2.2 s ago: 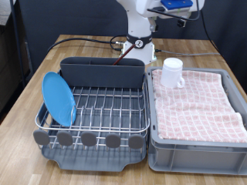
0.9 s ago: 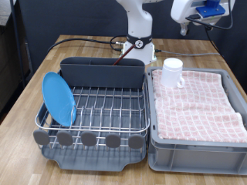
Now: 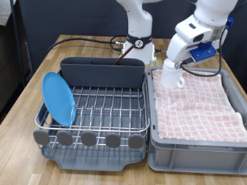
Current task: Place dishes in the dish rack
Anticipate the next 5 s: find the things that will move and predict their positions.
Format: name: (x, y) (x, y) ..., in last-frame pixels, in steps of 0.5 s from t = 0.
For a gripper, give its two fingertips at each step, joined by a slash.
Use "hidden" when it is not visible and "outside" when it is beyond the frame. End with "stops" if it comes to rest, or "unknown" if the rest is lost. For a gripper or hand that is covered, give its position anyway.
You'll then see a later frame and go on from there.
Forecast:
white mug: (172, 73) (172, 73) (172, 73) (172, 73) (172, 73) (171, 72) (166, 69) (159, 65) (156, 65) (156, 71) (155, 77)
gripper: (178, 66)/(196, 60) (176, 78)/(193, 71) (172, 83)/(189, 76) (169, 84)/(187, 77) (174, 83)/(182, 80) (177, 82)/(179, 81) (177, 76)/(179, 75) (168, 68)/(170, 68) (163, 68)/(165, 68) (161, 73)/(164, 73) (160, 82)/(162, 82)

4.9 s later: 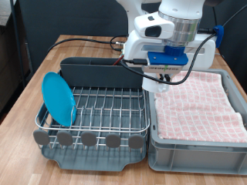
white mug: (156, 76) (152, 81) (148, 87) (148, 98) (143, 110) (138, 123) (138, 131) (138, 137) (137, 141) (136, 150) (136, 150)
gripper: (160, 82)/(162, 82) (156, 85)/(159, 85) (152, 91)/(155, 91) (152, 102)/(155, 102) (146, 113)/(149, 113) (139, 126)/(142, 126) (139, 135)/(142, 135) (140, 140)/(143, 140) (139, 143)/(142, 143) (130, 145)/(151, 144) (127, 131)/(161, 127)

